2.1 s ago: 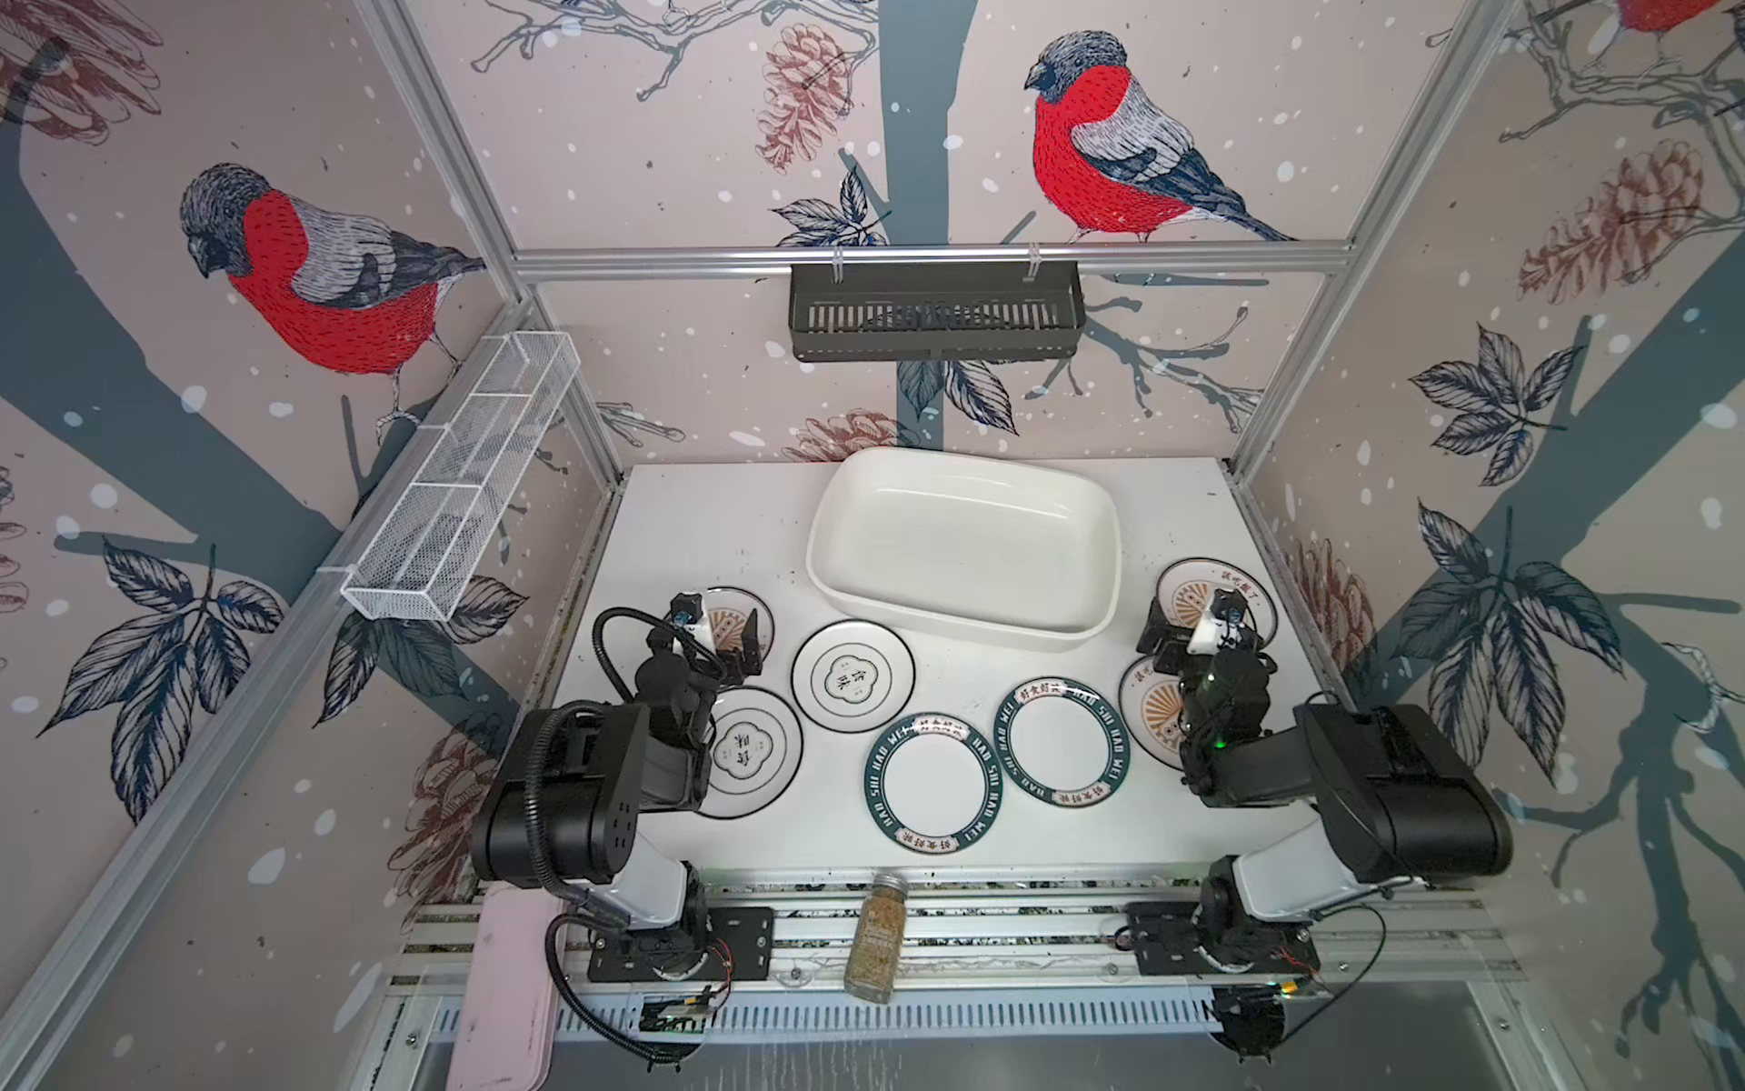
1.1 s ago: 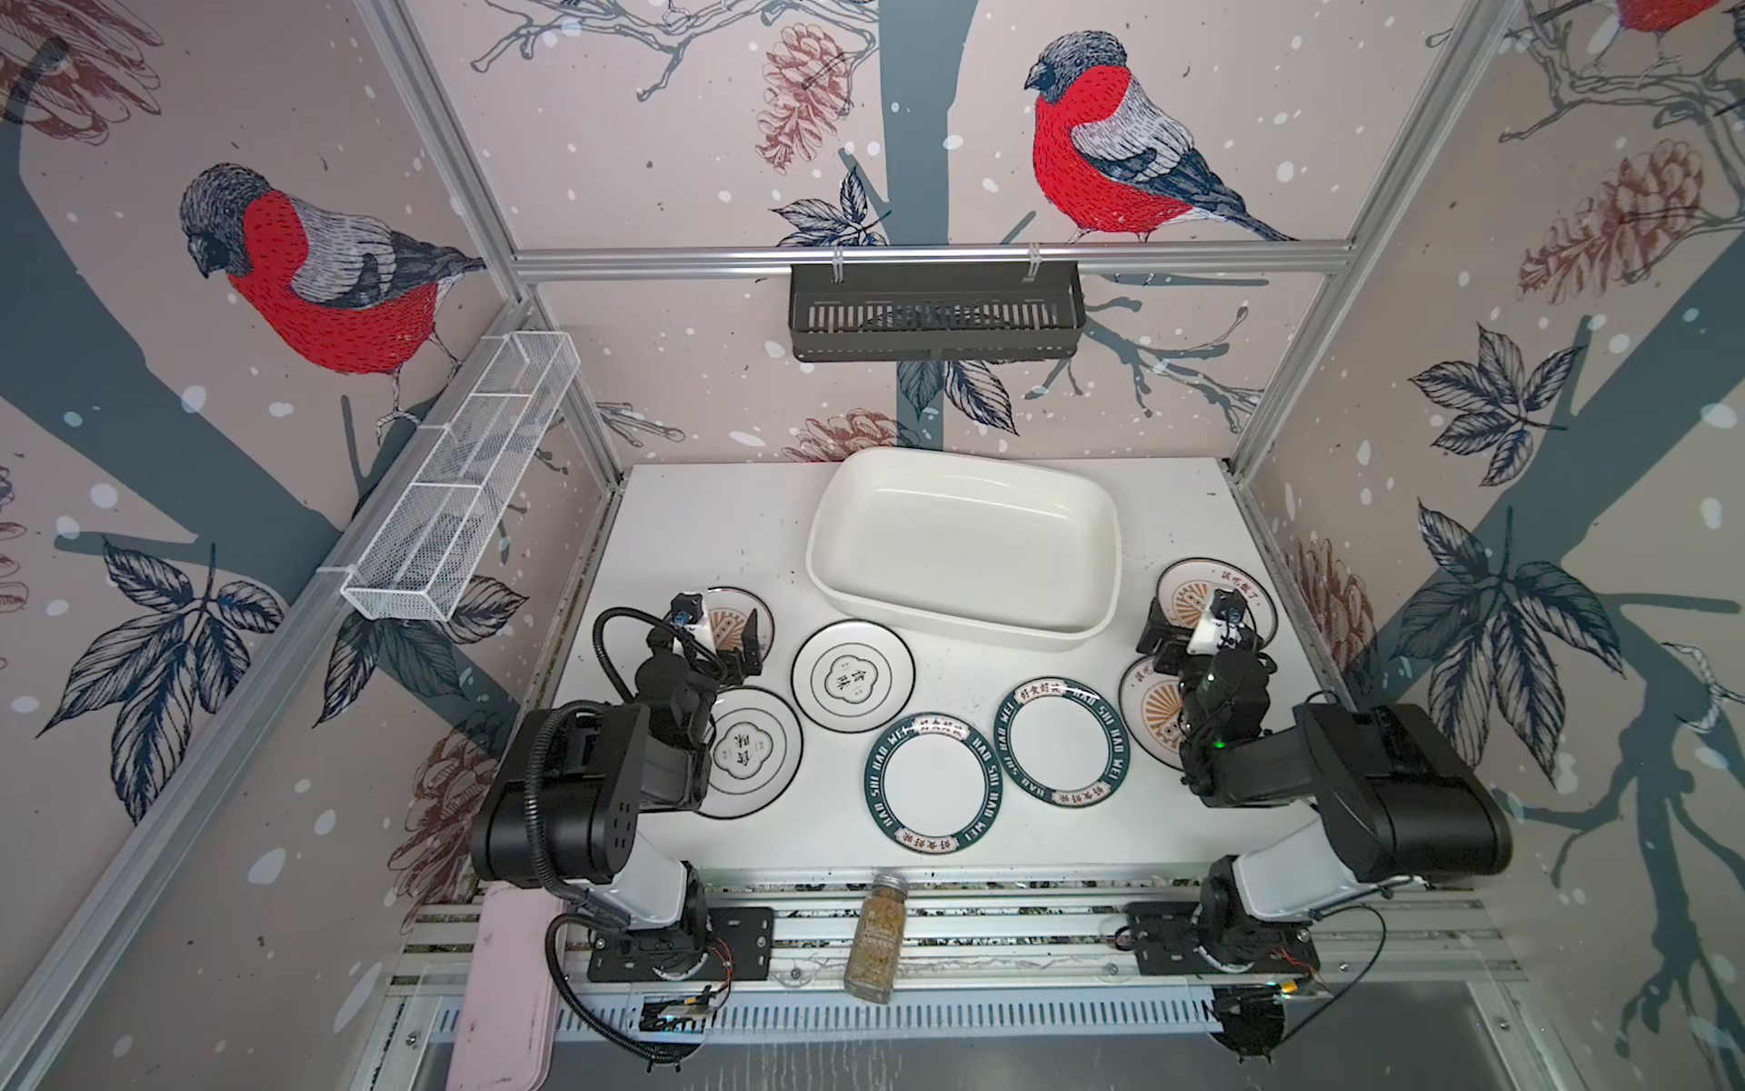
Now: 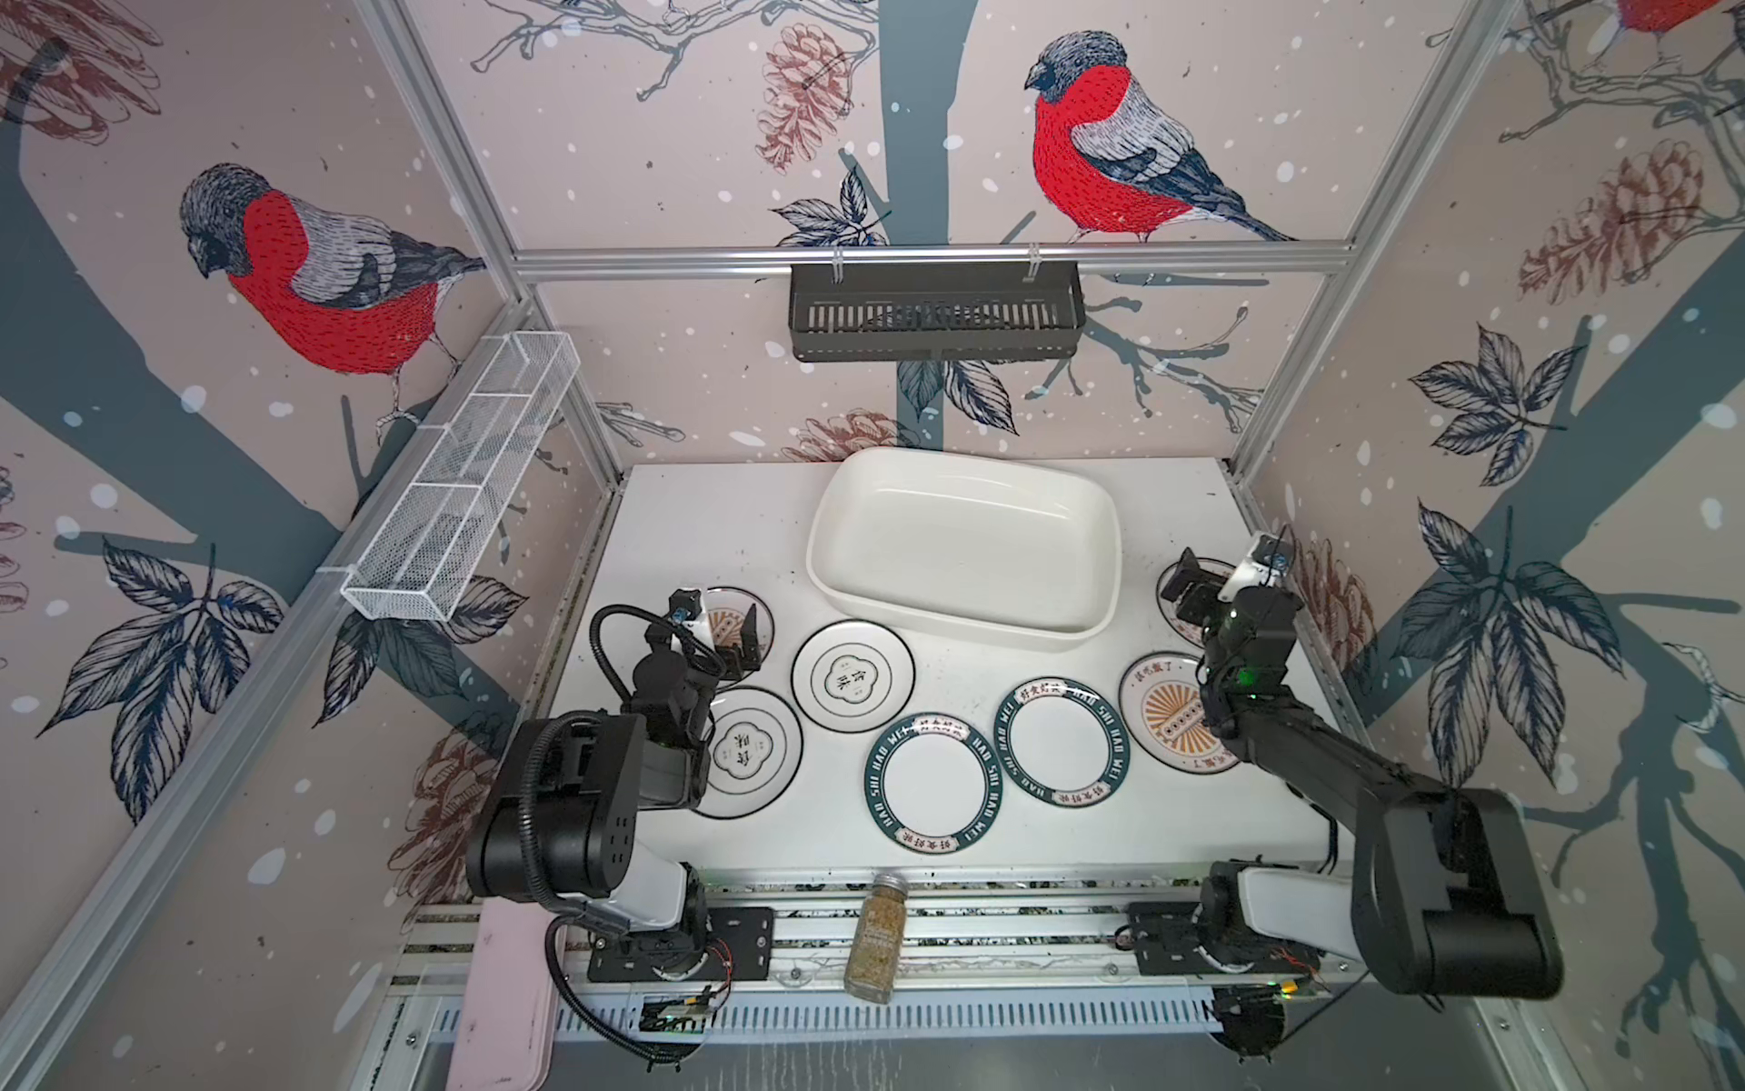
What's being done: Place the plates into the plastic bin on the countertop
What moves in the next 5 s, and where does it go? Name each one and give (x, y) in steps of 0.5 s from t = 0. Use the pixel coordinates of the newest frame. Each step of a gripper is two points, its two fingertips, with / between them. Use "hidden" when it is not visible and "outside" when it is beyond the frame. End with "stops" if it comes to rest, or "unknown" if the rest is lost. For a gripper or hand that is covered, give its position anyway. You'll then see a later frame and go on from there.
white plate with orange sunburst: (1216, 603) (1216, 603) (1216, 603) (1216, 603) (1216, 603) (1213, 603) (1210, 598) (1208, 595) (1216, 561) (1200, 519) (1101, 486)
robot's left gripper: (686, 605)/(752, 608) (690, 563)/(757, 573) (692, 548)/(759, 564) (715, 548)/(777, 569) (720, 547)/(781, 568) (724, 553)/(783, 573) (727, 555)/(785, 574) (726, 550)/(784, 569) (722, 541)/(782, 562) stops
robot's right gripper: (1189, 551)/(1254, 575) (1250, 597)/(1290, 645) (1250, 634)/(1271, 675) (1253, 650)/(1264, 684) (1250, 640)/(1254, 666) (1245, 628)/(1247, 645) (1242, 630)/(1242, 638) (1241, 630)/(1241, 632) (1249, 606)/(1249, 607) (1247, 564)/(1247, 566) (1153, 494)/(1154, 495)

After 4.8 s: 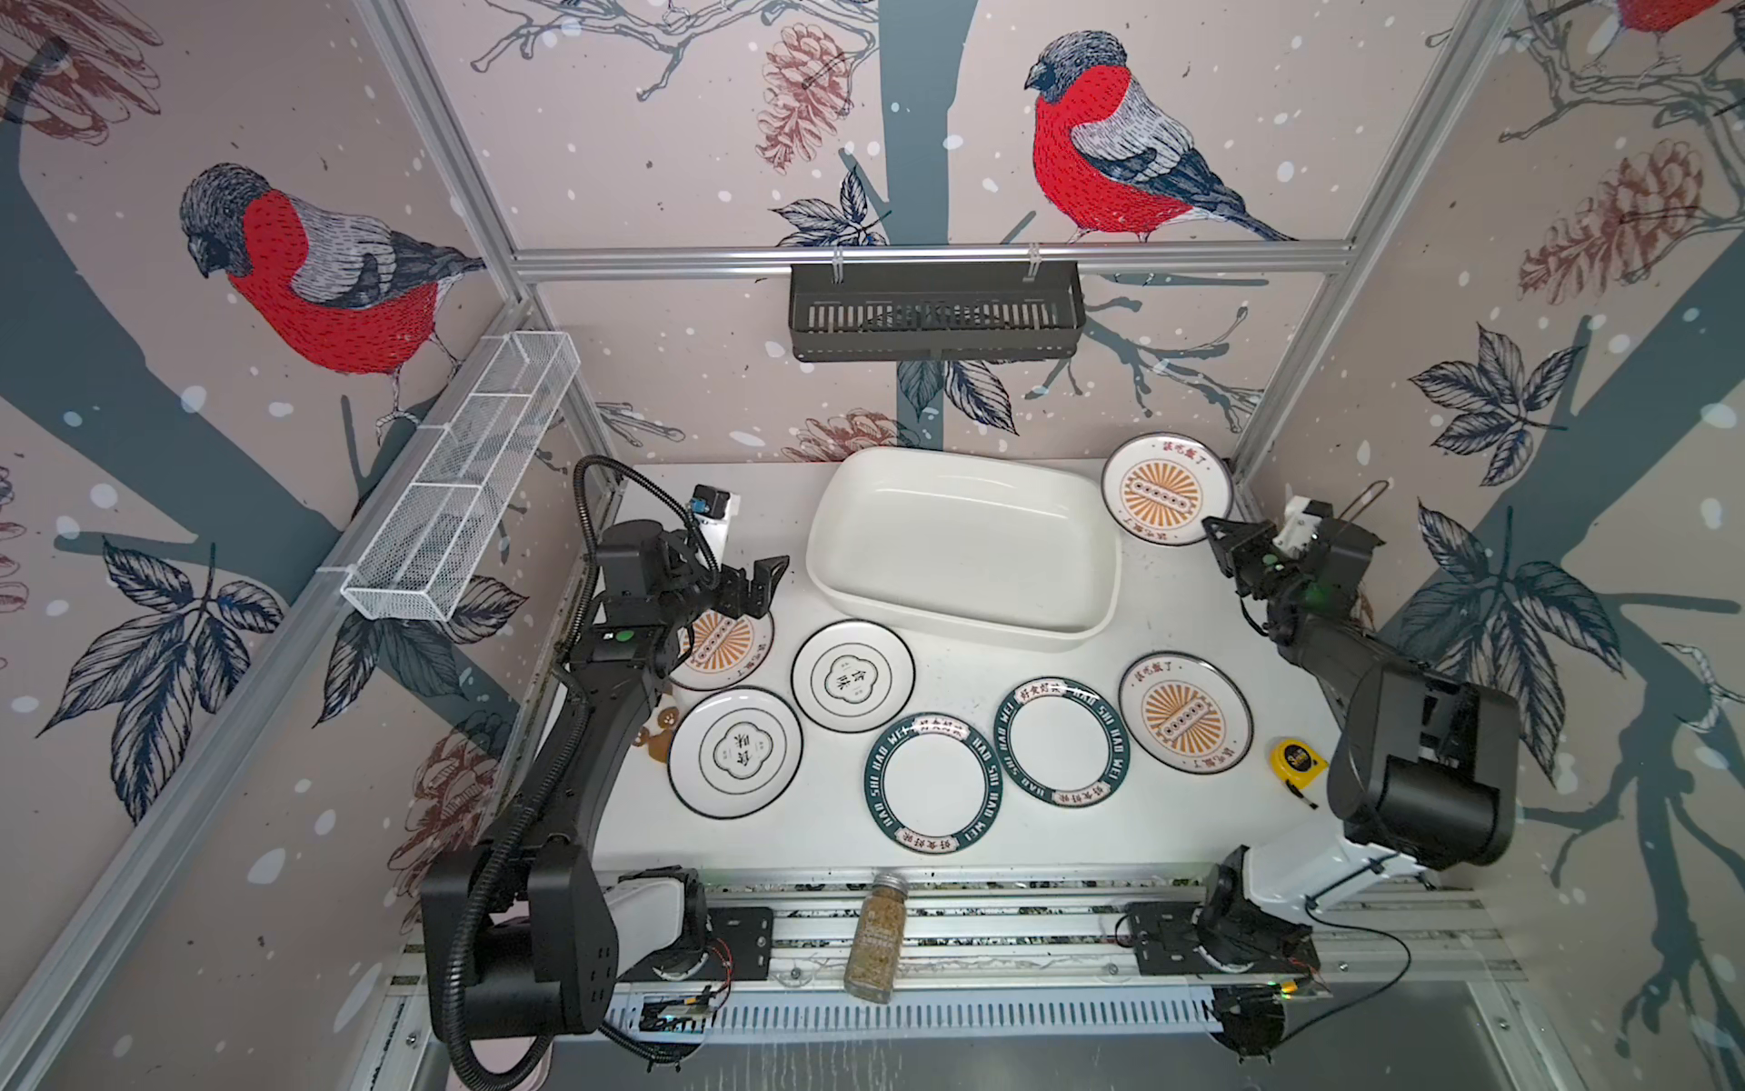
white plate with orange sunburst: (1167, 488) (1003, 483) (905, 521) (892, 540) stops
robot's left gripper: (727, 536)/(785, 559) (734, 534)/(791, 559) (738, 531)/(795, 560) (745, 537)/(801, 565) (749, 541)/(804, 568) (750, 541)/(805, 569) (750, 544)/(804, 571) (754, 532)/(808, 560) (773, 534)/(824, 565) (782, 536)/(831, 569) (785, 546)/(832, 578)
robot's right gripper: (1208, 521)/(1208, 523) (1053, 495)/(1054, 496) (952, 518)/(953, 519) (937, 534)/(938, 535) (934, 532)/(936, 534) (932, 530)/(946, 541) (958, 493)/(980, 502) (1067, 585)/(1103, 602) (1144, 684)/(1179, 715) (1131, 727)/(1168, 757) (1133, 747)/(1170, 779)

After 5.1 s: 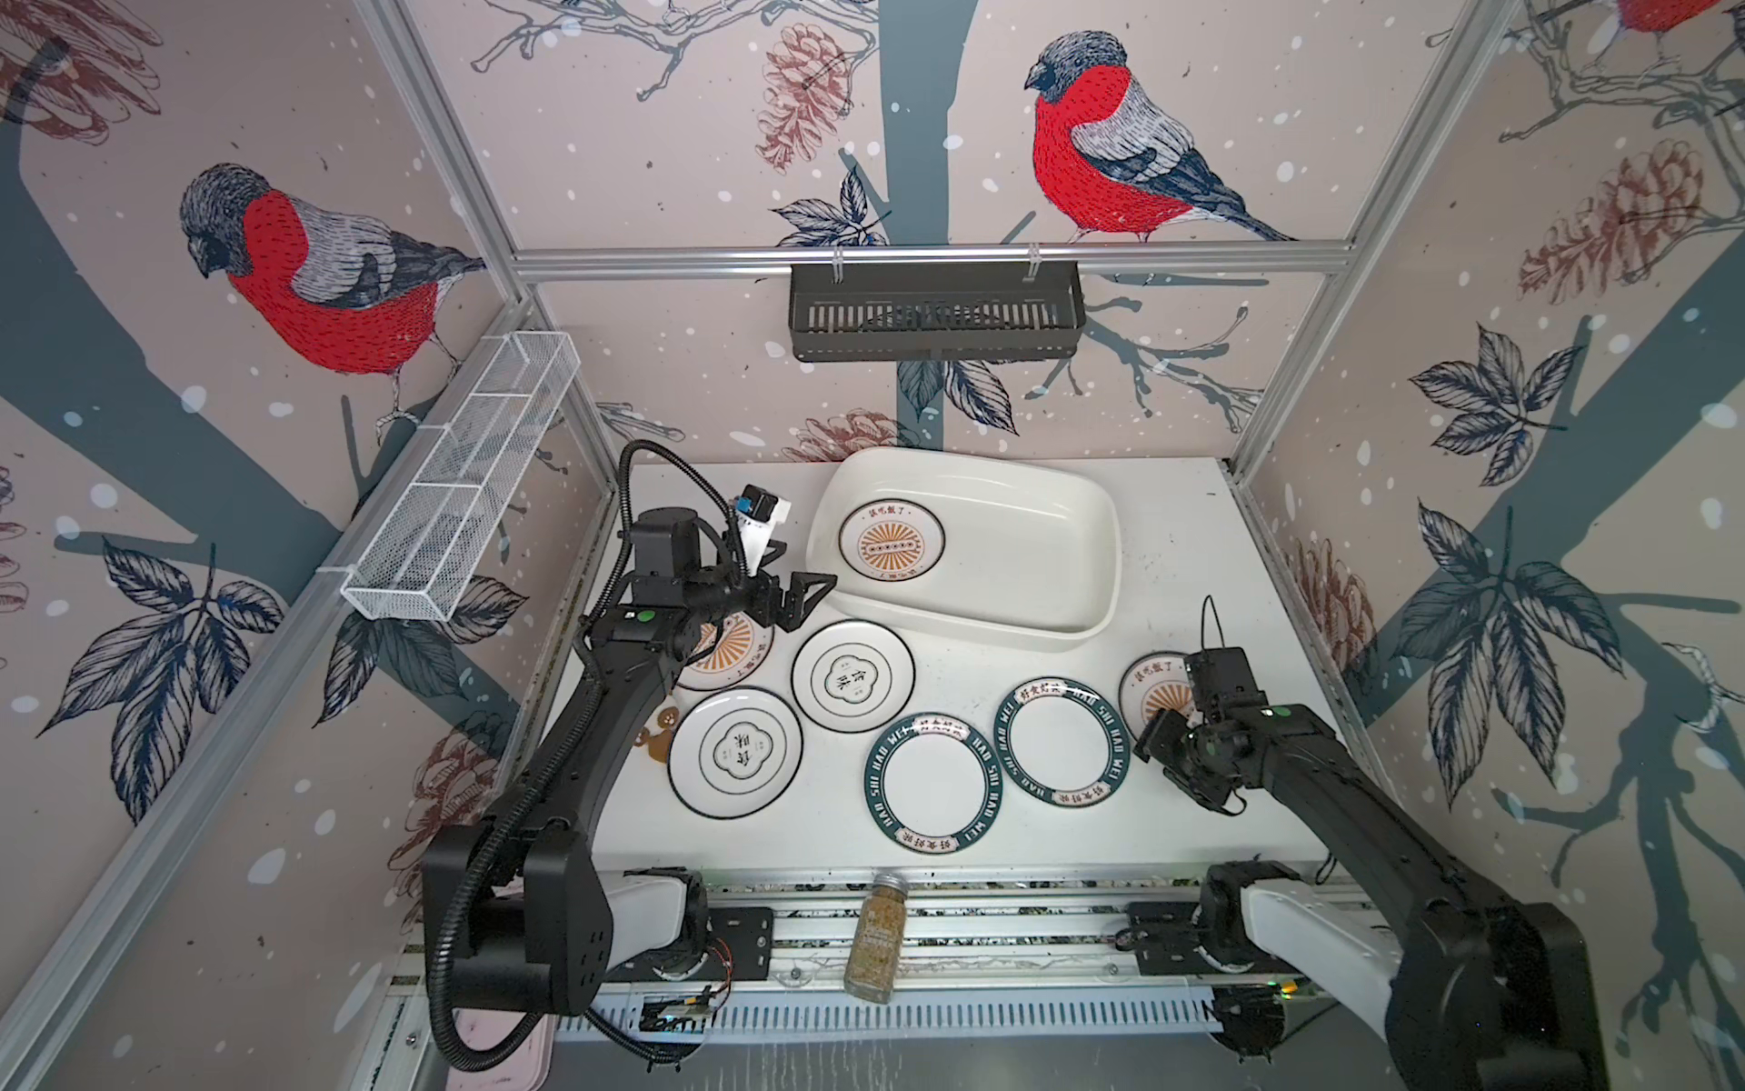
white plate with orange sunburst: (1183, 709) (1183, 698) (1181, 671) (1178, 644) stops
robot's right gripper: (1132, 743)/(1169, 775) (1136, 726)/(1171, 759) (1135, 699)/(1170, 731) (1142, 669)/(1176, 699) (1146, 660)/(1180, 691) (1180, 655)/(1208, 689) (1208, 681)/(1220, 712) (1199, 682)/(1205, 704) (1200, 674)/(1204, 691) (1202, 672)/(1204, 682) (1203, 675)/(1204, 677)

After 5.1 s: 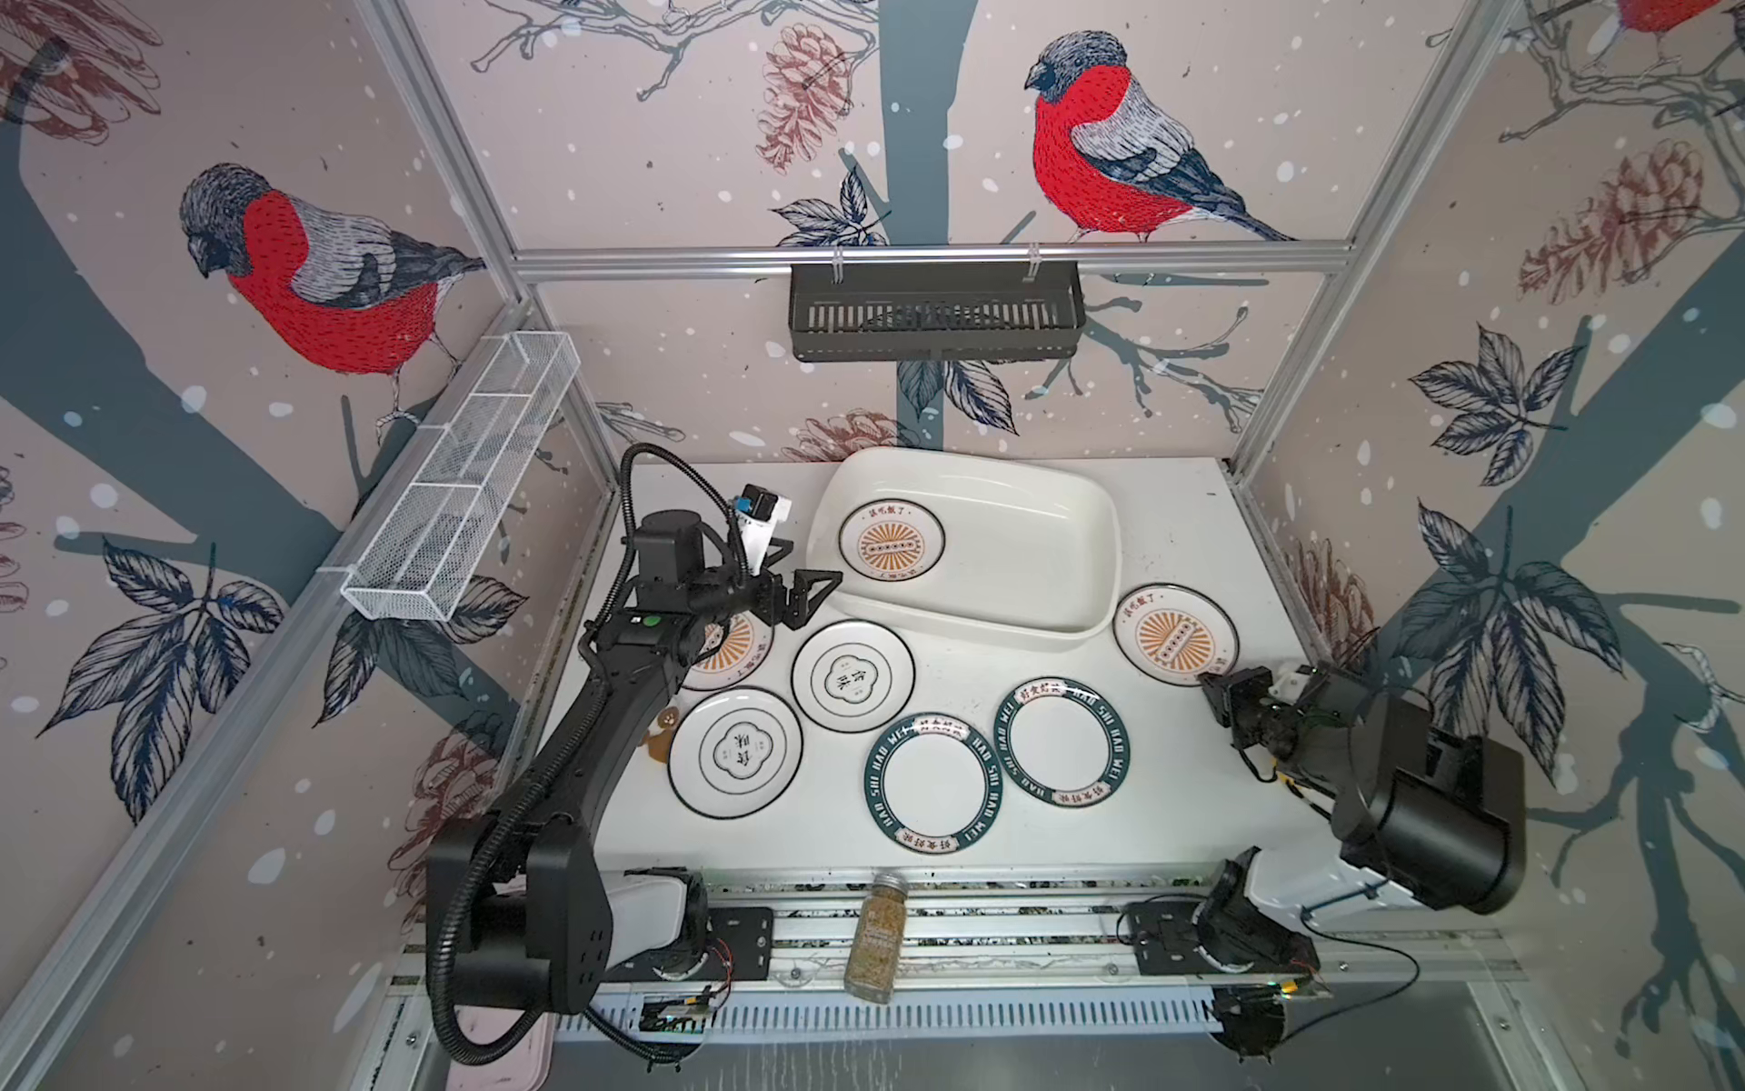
white plate with orange sunburst: (1175, 633) (1216, 606) (1146, 569) (1076, 533) (1003, 507) (922, 518) (907, 525) (905, 532) stops
robot's right gripper: (1205, 674)/(1205, 676) (1243, 649)/(1244, 651) (1269, 618)/(1270, 620) (1193, 558)/(1194, 560) (1038, 523)/(1039, 524) (967, 527)/(968, 527) (951, 533)/(952, 534) (945, 535)/(948, 538) stops

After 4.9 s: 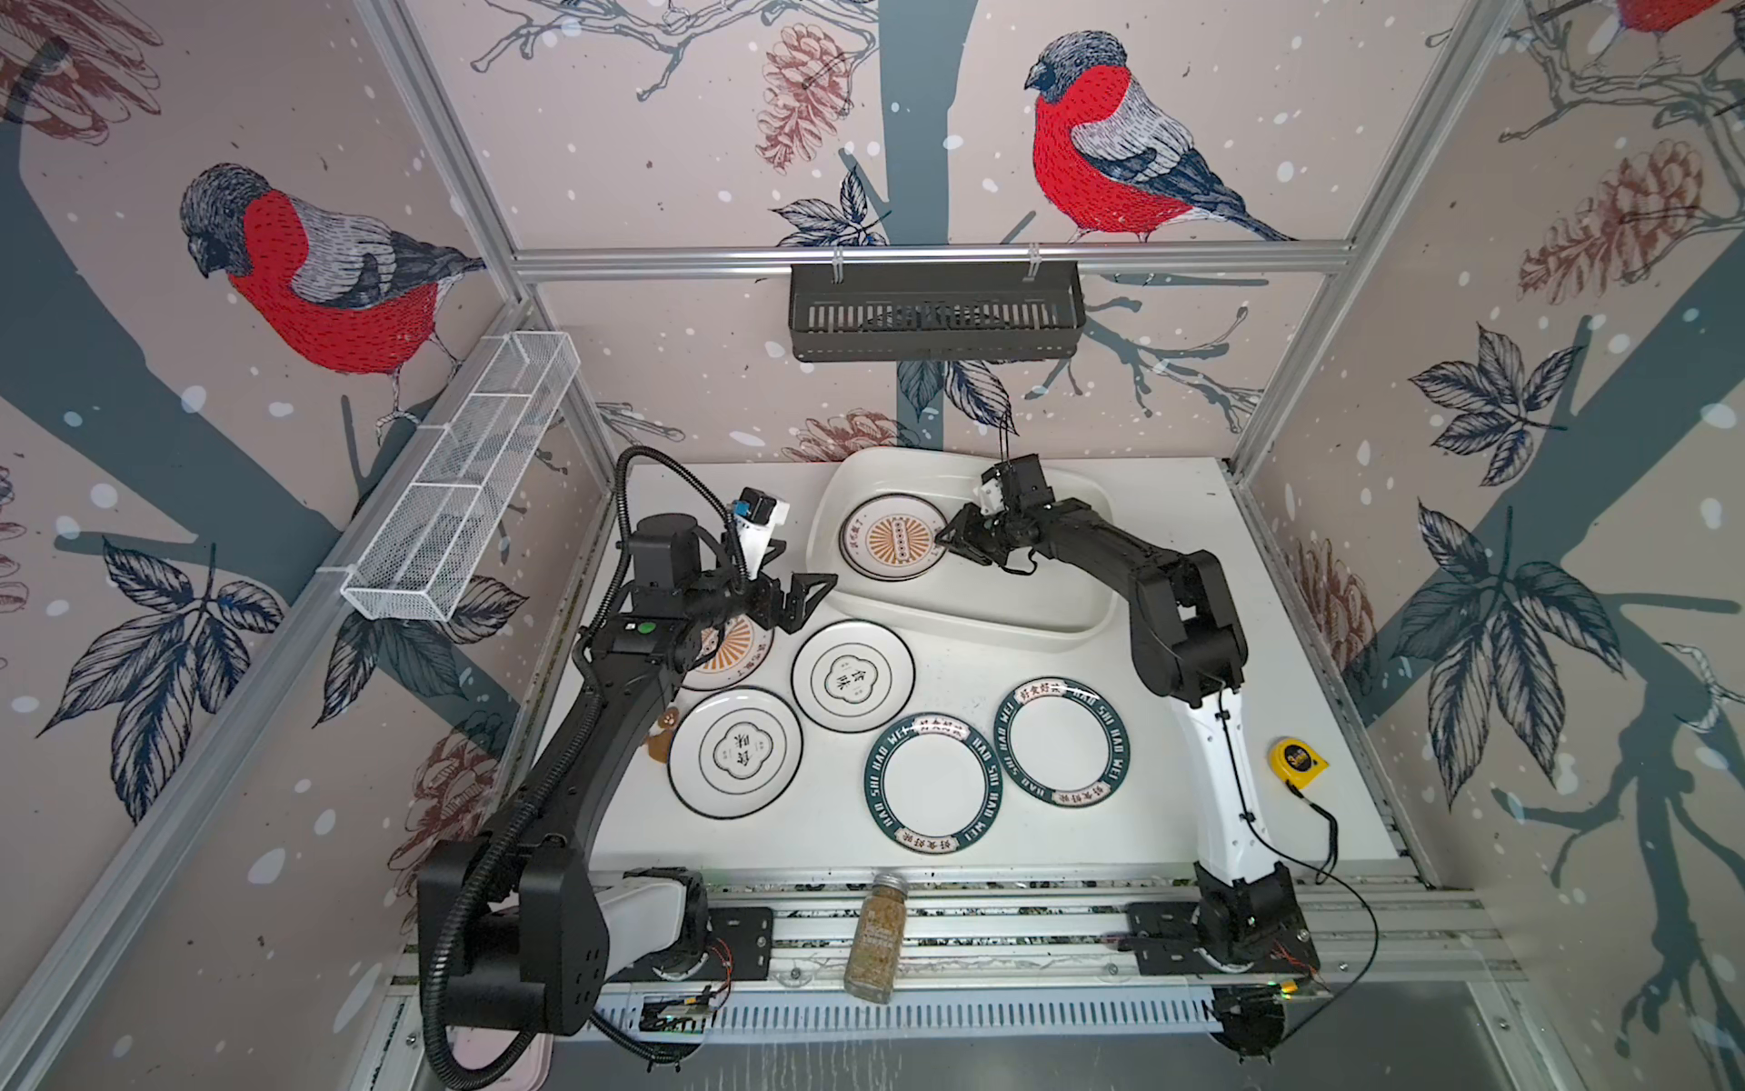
robot's left gripper: (786, 545)/(834, 578) (786, 545)/(834, 578) (782, 543)/(832, 577) (786, 525)/(834, 560) (799, 522)/(843, 552) (805, 520)/(847, 551) (807, 527)/(849, 559) stops
robot's right gripper: (937, 535)/(949, 543) (937, 529)/(950, 537) (1005, 510)/(1022, 518) (1088, 634)/(1109, 646) (1110, 707)/(1129, 726) (1101, 733)/(1117, 754) (1095, 741)/(1110, 762) (1106, 719)/(1122, 737) (1121, 743)/(1139, 766) stops

